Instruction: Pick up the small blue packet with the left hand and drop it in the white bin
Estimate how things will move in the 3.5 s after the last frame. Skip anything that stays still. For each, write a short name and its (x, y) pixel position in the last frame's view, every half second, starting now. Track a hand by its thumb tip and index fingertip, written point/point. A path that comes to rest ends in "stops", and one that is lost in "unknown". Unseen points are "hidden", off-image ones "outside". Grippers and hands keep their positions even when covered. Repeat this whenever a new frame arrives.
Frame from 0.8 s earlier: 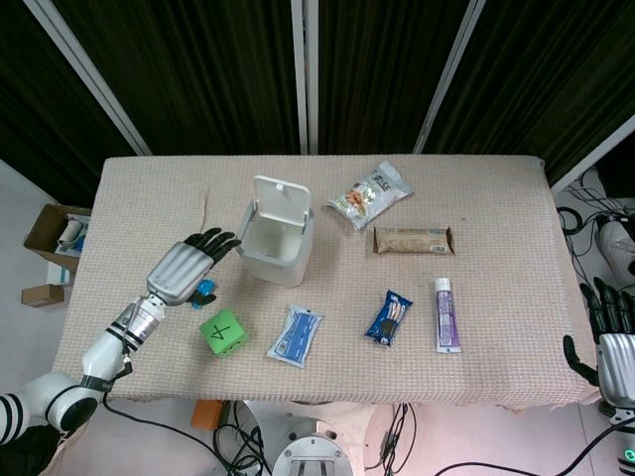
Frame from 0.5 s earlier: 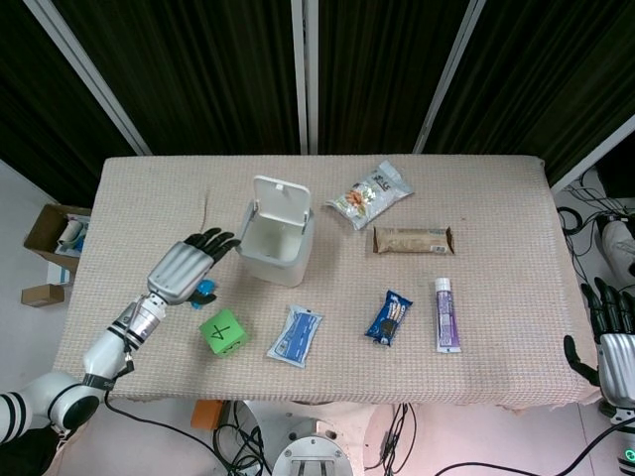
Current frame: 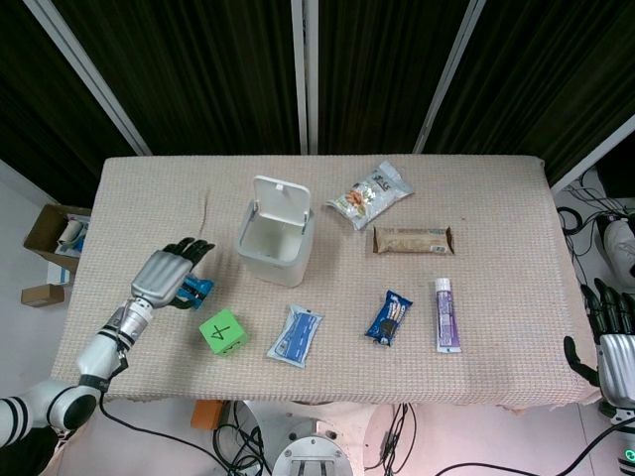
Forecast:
small blue packet: (195, 291) (195, 291) (196, 290) (181, 267) (221, 244) (266, 233) (275, 241) (276, 249)
left robot hand: (193, 303)/(214, 245) (195, 309)/(213, 265) (192, 305)/(205, 277) (180, 282)/(193, 253) (219, 258)/(234, 228) (274, 241)/(289, 206) (260, 255)/(276, 206) (230, 275)/(246, 213)

